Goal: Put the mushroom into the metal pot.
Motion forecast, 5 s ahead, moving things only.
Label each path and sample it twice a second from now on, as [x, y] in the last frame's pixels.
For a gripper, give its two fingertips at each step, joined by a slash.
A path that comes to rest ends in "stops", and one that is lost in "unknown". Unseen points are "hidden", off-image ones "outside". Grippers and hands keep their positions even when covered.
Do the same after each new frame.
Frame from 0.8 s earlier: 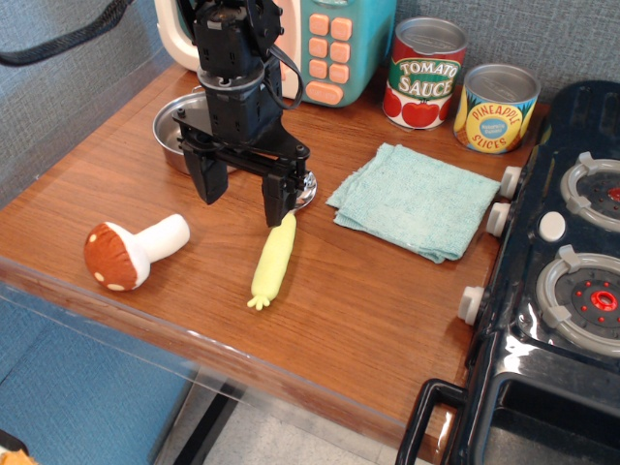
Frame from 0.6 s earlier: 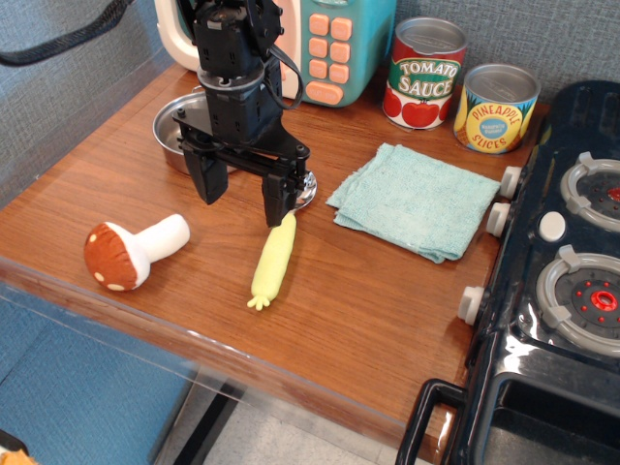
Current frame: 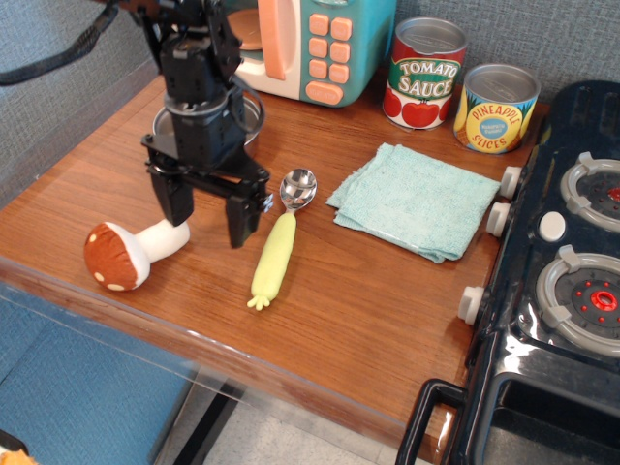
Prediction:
plush mushroom: [132, 252] [116, 240] [99, 241] [87, 241] [85, 240] [85, 240] [85, 240] [85, 240] [87, 242] [97, 223] [135, 129]
black robot gripper: [177, 224]/[238, 247] [150, 221]/[207, 245] [130, 233]/[177, 250] [136, 239]/[154, 245] [167, 234]/[177, 237] [118, 190]/[159, 202] [68, 170]/[127, 187] [22, 191]/[82, 211] [27, 226]/[88, 245] [49, 221]/[101, 237] [92, 128]/[138, 139]

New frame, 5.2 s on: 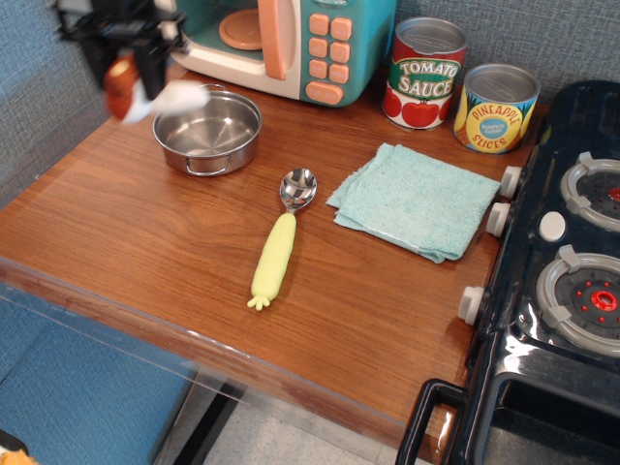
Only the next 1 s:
plush mushroom: [150, 91] [203, 84] [206, 129]
black robot gripper: [108, 91]/[153, 100] [159, 81]/[211, 92] [165, 86]/[227, 100]

